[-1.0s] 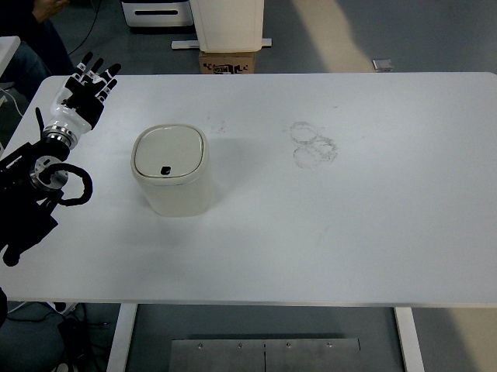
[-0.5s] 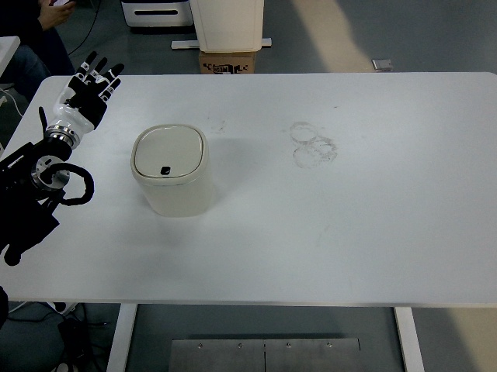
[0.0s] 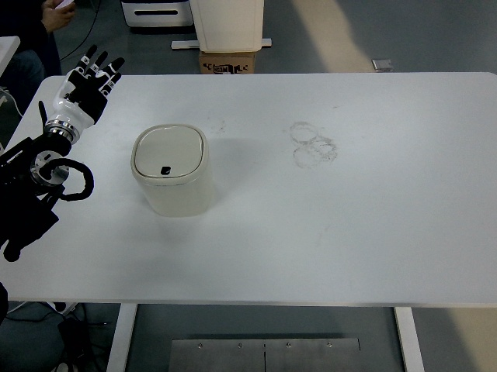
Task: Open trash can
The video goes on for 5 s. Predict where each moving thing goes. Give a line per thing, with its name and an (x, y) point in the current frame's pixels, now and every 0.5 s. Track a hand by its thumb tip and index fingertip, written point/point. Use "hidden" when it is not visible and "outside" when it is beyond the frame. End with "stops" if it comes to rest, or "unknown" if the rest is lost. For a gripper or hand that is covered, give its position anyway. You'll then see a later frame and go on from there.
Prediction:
cream trash can lid: (169, 151) (169, 151) (169, 151) (169, 151) (169, 151) (169, 151) (169, 151) (169, 151) (169, 151) (169, 152) (167, 136)
left robot hand: (112, 68)/(96, 46) (123, 64)/(109, 41) (120, 38)/(101, 18) (130, 15)/(119, 0) (155, 36)/(165, 5) (161, 96)/(192, 41) (152, 158)/(195, 105) (140, 192)/(186, 142) (133, 210)/(179, 162) (130, 218)/(176, 172) (134, 186)/(180, 136)

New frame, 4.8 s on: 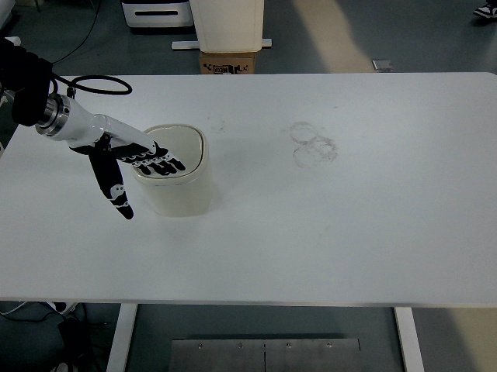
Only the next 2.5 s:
cream trash can lid: (169, 153) (164, 112) stops
left robot hand: (130, 218)/(176, 172) (139, 143)/(185, 87) (140, 60)/(161, 33) (135, 6)/(131, 0) (122, 11)/(104, 1) (117, 25)/(100, 3)

